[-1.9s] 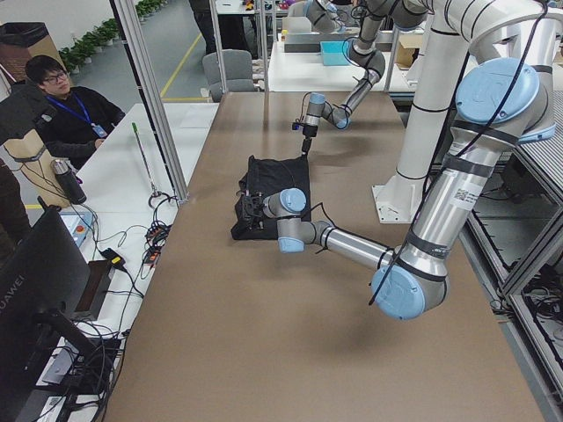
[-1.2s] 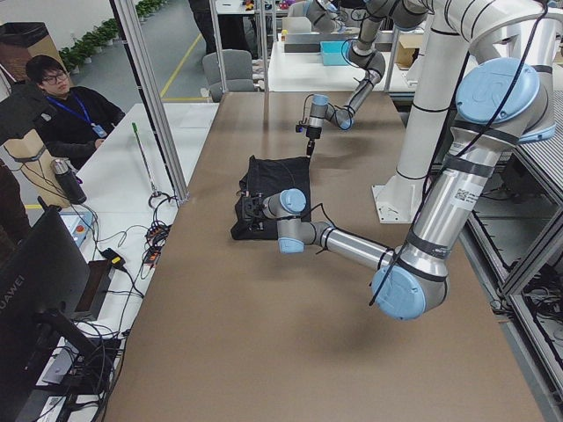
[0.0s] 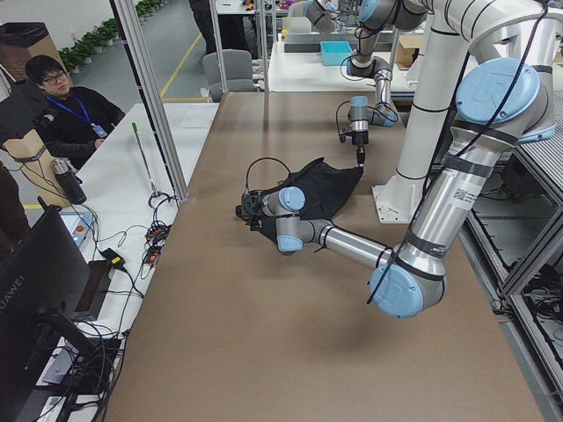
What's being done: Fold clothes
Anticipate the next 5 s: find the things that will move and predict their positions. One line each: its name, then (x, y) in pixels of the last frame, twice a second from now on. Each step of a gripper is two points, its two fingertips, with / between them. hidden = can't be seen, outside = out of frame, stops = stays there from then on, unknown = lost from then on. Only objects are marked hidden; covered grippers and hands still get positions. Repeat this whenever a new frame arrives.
black garment: (304, 199) (305, 201) (305, 202) (305, 202) (305, 202) (305, 202) (305, 202) (305, 201) (303, 199) (294, 198) (285, 197)
left gripper: (251, 230)/(259, 230) (255, 234)/(264, 234) (261, 239)/(270, 239) (285, 249)/(293, 250) (289, 254)/(297, 255) (292, 256)/(300, 257) (293, 251)/(298, 253) (291, 246)/(295, 248) (284, 239)/(287, 240) (256, 222)/(259, 222) (229, 204)/(231, 204)
right gripper: (360, 167)/(362, 167) (335, 161)/(338, 162) (312, 156)/(316, 158) (303, 151)/(306, 153) stops

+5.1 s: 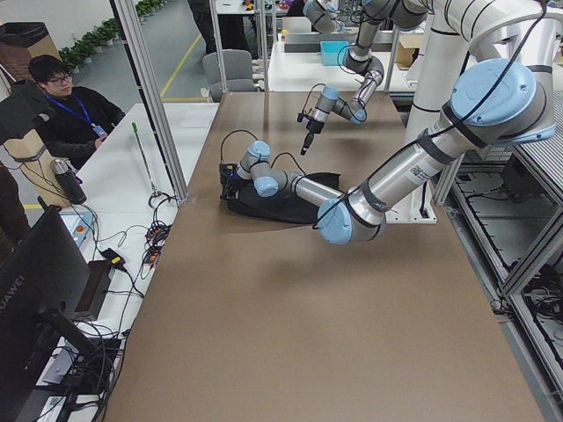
left gripper: (222, 200)/(224, 200) (218, 201)/(222, 201) (216, 203)/(220, 203) (216, 206)/(220, 207) (215, 209)/(220, 210) stops
right gripper: (301, 154)/(304, 156) (301, 157)/(304, 158) (299, 160)/(303, 162) (285, 169)/(289, 171) (272, 177)/(276, 179) (267, 177)/(271, 179) (266, 177)/(270, 179) (266, 177)/(270, 178) (266, 176)/(270, 178) (266, 172)/(270, 174) (266, 168)/(270, 170)

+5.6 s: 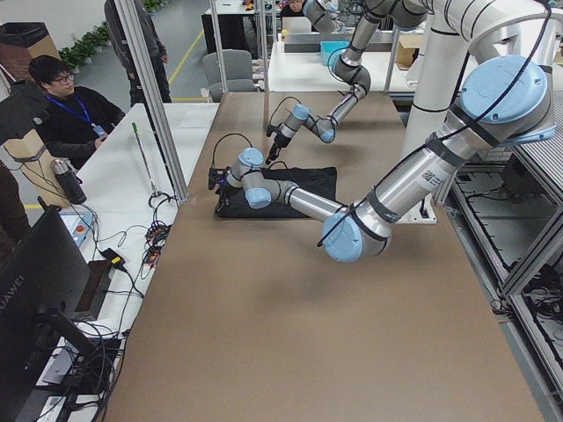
right gripper: (266, 163)/(269, 164) (263, 167)/(267, 168) (260, 171)/(264, 172) (258, 174)/(262, 176) (256, 172)/(261, 174) (254, 171)/(258, 173) (248, 171)/(252, 173) (242, 171)/(246, 173) stops

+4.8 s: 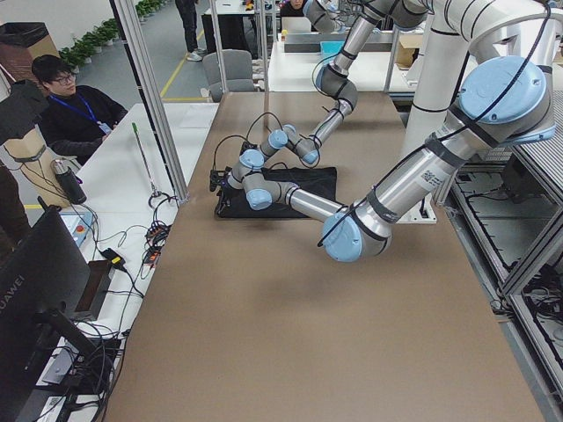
right gripper: (238, 174)/(242, 176) (241, 168)/(246, 170) (243, 164)/(248, 165) (242, 161)/(247, 163) (242, 159)/(246, 160) (249, 159)/(253, 161) (265, 163)/(269, 164) (276, 165)/(280, 166) (283, 167)/(287, 168) (286, 165)/(291, 166) (289, 162)/(293, 163)

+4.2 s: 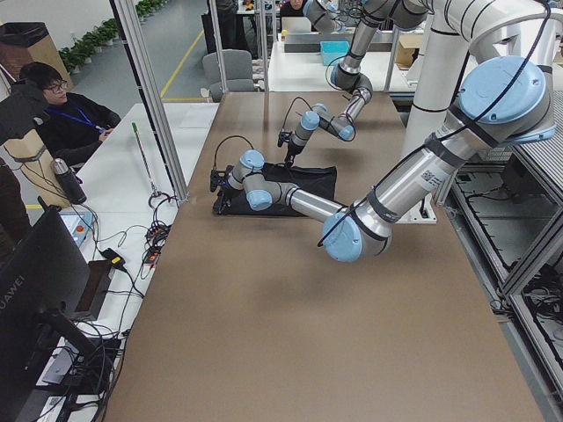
right gripper: (285, 168)/(289, 169) (287, 164)/(292, 165) (289, 161)/(294, 161) (291, 157)/(295, 158) (290, 156)/(295, 158) (295, 158)/(299, 159) (301, 161)/(305, 162) (307, 164)/(311, 165) (313, 165)/(317, 166) (319, 167)/(323, 167) (320, 171)/(324, 172)

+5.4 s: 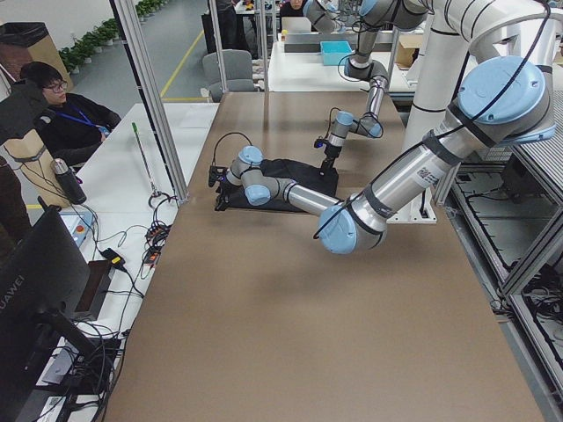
black garment: (280, 186) (279, 187) (278, 188) (277, 188) (277, 188) (277, 188) (277, 188) (277, 188) (281, 187) (290, 186) (299, 184)
left gripper: (215, 209)/(223, 210) (233, 202)/(242, 203) (252, 195)/(261, 195) (271, 199)/(281, 199) (289, 207)/(299, 207) (306, 214)/(315, 214) (324, 220)/(332, 220) (332, 223)/(340, 223) (336, 218)/(344, 218) (344, 204)/(349, 205) (351, 190)/(355, 191)
right gripper: (320, 175)/(324, 176) (319, 173)/(323, 174) (318, 171)/(322, 172) (318, 171)/(321, 171) (318, 171)/(321, 172) (318, 171)/(321, 172) (318, 171)/(321, 172) (318, 171)/(321, 172) (321, 169)/(325, 170) (331, 164)/(334, 165) (340, 159)/(344, 160)

